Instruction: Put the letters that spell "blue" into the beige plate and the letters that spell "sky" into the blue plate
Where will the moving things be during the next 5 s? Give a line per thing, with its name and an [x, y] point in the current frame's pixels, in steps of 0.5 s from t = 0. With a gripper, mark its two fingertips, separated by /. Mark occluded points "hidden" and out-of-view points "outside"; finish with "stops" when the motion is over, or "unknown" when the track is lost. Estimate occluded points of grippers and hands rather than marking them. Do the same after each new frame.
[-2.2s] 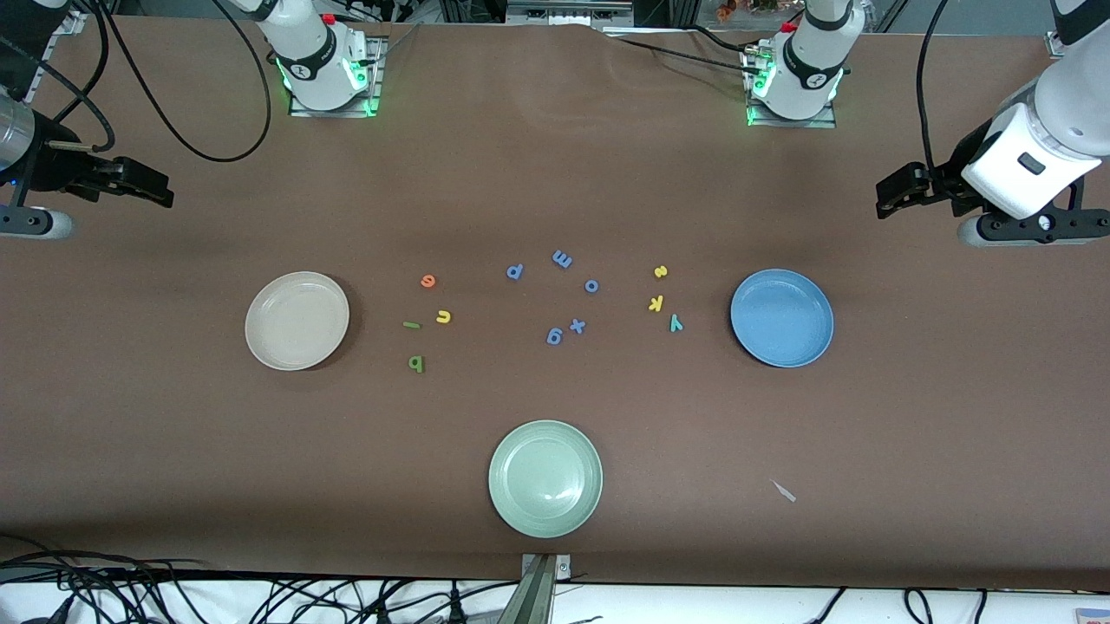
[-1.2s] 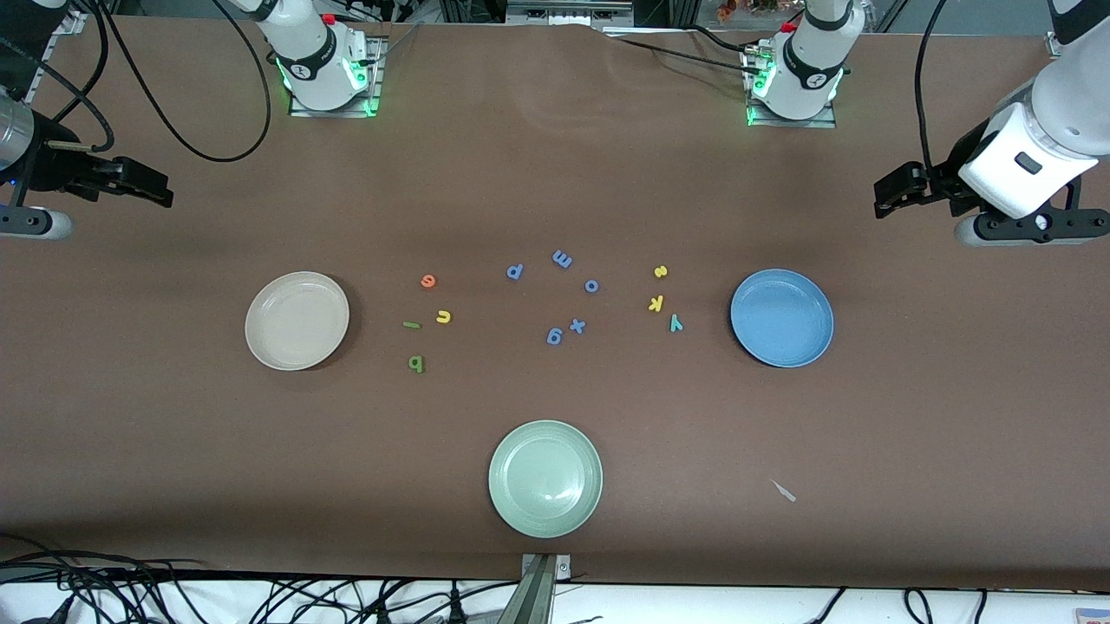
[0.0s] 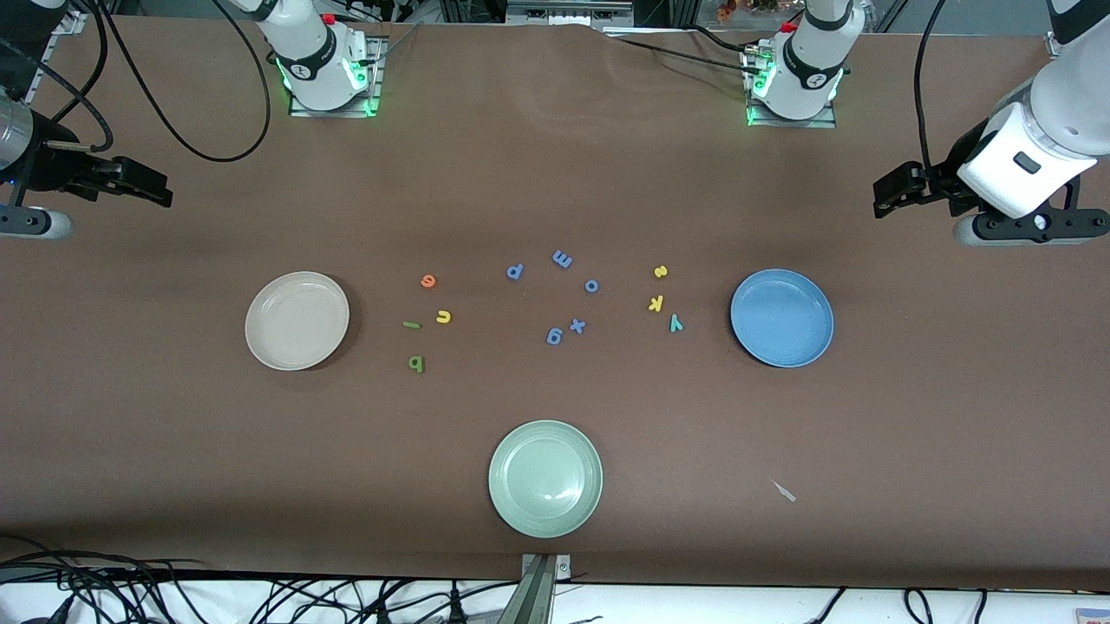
robot's left gripper: [879, 210]/[948, 208] [871, 208]/[940, 208] [826, 237]/[889, 239] [704, 308]/[757, 301] [657, 321]/[704, 310] [657, 323]/[700, 315] [664, 325]/[693, 322] [668, 326]/[686, 324] [671, 326]/[683, 325] [717, 327]/[730, 327] [767, 320]/[783, 319]
robot's right gripper: [101, 195]/[168, 201] [100, 195]/[167, 201] [99, 195]/[166, 201] [98, 195]/[165, 201] [97, 195]/[164, 201] [96, 196]/[163, 202] [95, 196]/[162, 202] [92, 196]/[159, 203] [105, 214]/[171, 219] [140, 244]/[202, 248] [223, 291]/[278, 291]

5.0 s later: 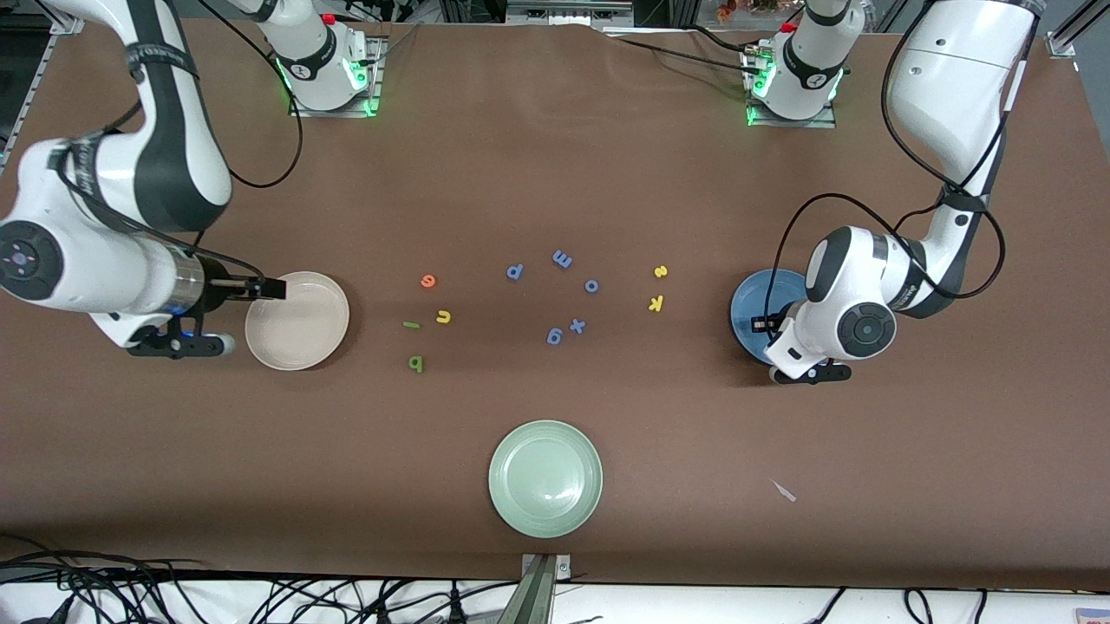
yellow letter k: [656, 303] hidden hidden hidden hidden hidden hidden hidden hidden [751, 329] [751, 329]
robot's left gripper: [766, 320]/[783, 319] [713, 310]/[759, 313] [645, 290]/[689, 301] [642, 298]/[668, 305] [654, 306]/[665, 309] [708, 308]/[720, 310] [751, 316]/[763, 318] [722, 309]/[764, 317] [641, 268]/[687, 267] [637, 252]/[681, 260] [645, 256]/[682, 277]
robot's right gripper: [225, 292]/[280, 292] [267, 316]/[320, 318] [315, 336]/[365, 342] [348, 348]/[394, 356] [371, 361]/[415, 368] [390, 359]/[433, 363] [403, 367]/[432, 368] [409, 369]/[427, 369] [411, 368]/[424, 368] [374, 361]/[388, 360] [310, 341]/[323, 340]

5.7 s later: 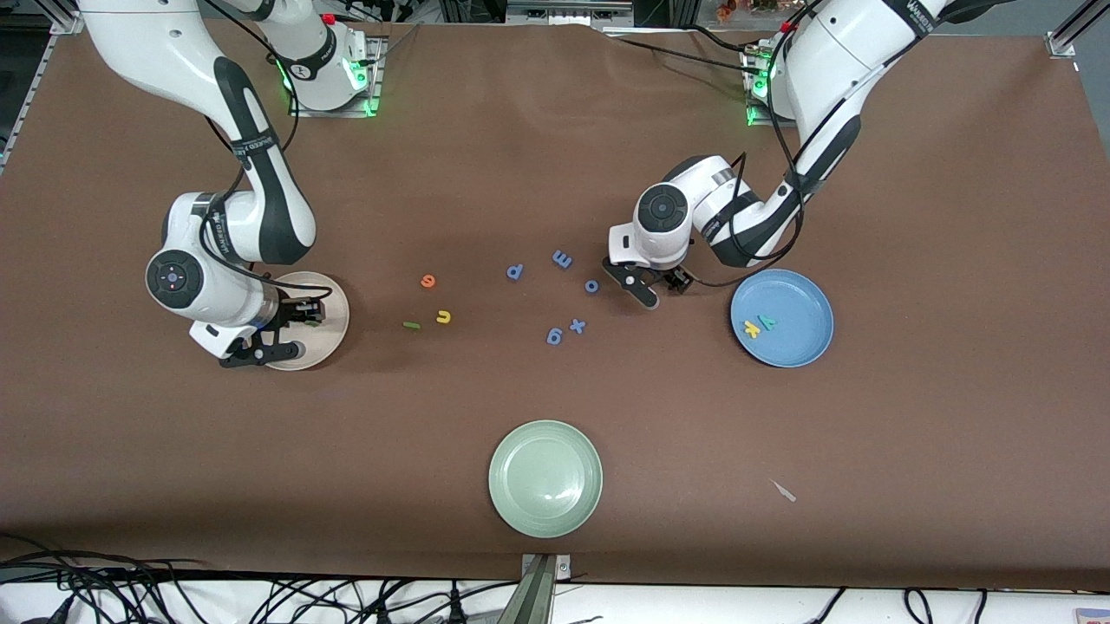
yellow letter u: [444, 315] hidden hidden hidden hidden hidden hidden hidden hidden hidden [323, 307]
robot's left gripper: [648, 261]/[674, 284] [662, 274]/[668, 281] [690, 276]/[697, 283] [770, 297]/[778, 304] [764, 302]/[772, 308] [770, 302]/[779, 309] [776, 301]/[810, 325] [785, 304]/[831, 330] [813, 301]/[867, 325] [872, 298]/[932, 314] [907, 274]/[978, 281]
robot's right gripper: [288, 323]/[318, 319] [333, 322]/[380, 322] [384, 321]/[429, 327] [420, 318]/[462, 328] [428, 317]/[466, 325] [437, 318]/[460, 323] [442, 320]/[454, 322] [435, 320]/[447, 323] [377, 324]/[390, 326] [314, 324]/[327, 324] [301, 305]/[328, 305]

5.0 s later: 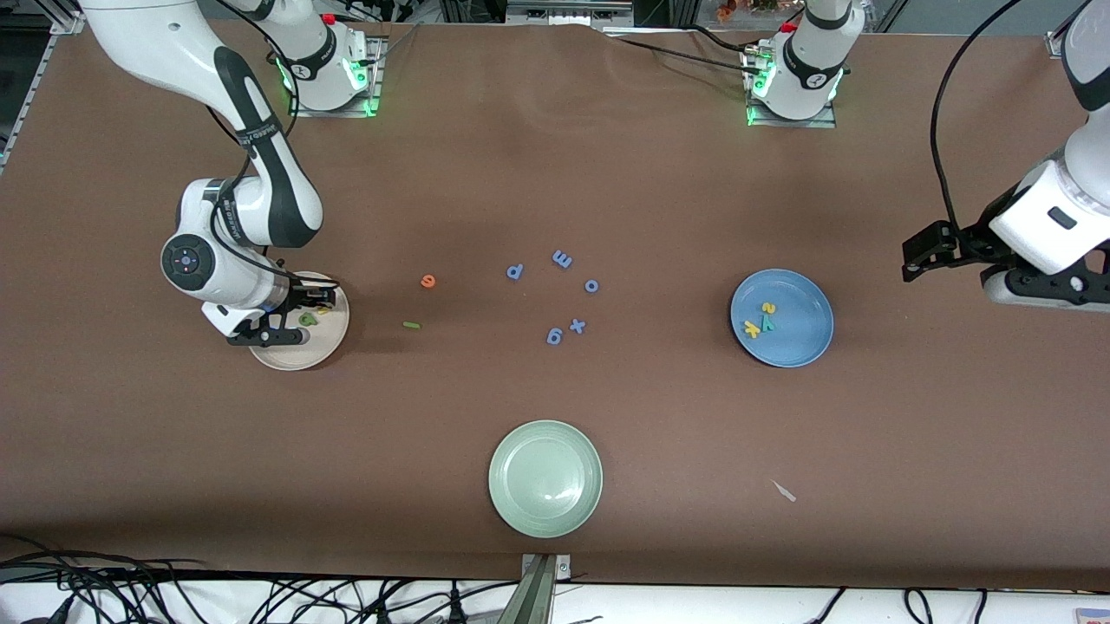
robot's left gripper: [908, 273]/[979, 279] [916, 240]/[987, 241] [911, 217]/[982, 217] [908, 217]/[978, 216] [906, 216]/[977, 216] [905, 214]/[975, 214] [898, 210]/[968, 211] stops
robot's right gripper: [300, 305]/[328, 304] [326, 285]/[372, 292] [383, 270]/[425, 283] [400, 270]/[440, 281] [407, 274]/[446, 284] [415, 277]/[441, 283] [418, 278]/[437, 283] [424, 281]/[436, 284] [412, 283]/[425, 286] [336, 295]/[349, 297] [297, 308]/[324, 311]

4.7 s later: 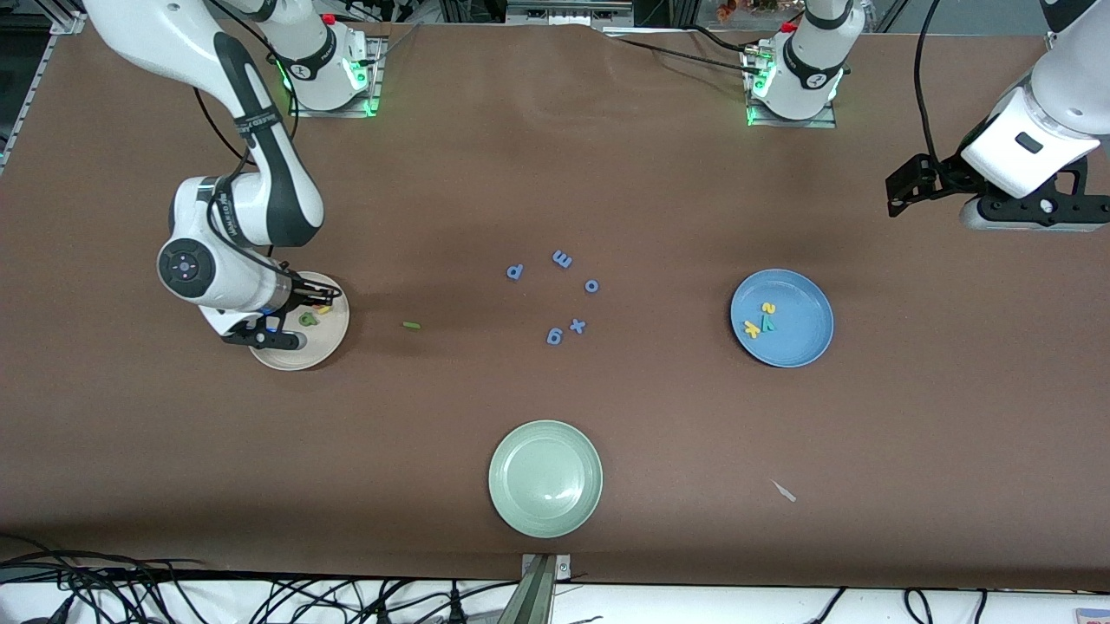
robot's right gripper: [309, 300]/[323, 302] [291, 316]/[334, 320] [339, 313]/[385, 319] [376, 319]/[419, 327] [384, 320]/[426, 330] [394, 318]/[430, 327] [401, 321]/[425, 327] [402, 322]/[423, 326] [404, 322]/[422, 326] [405, 322]/[421, 326] [391, 324]/[407, 328]

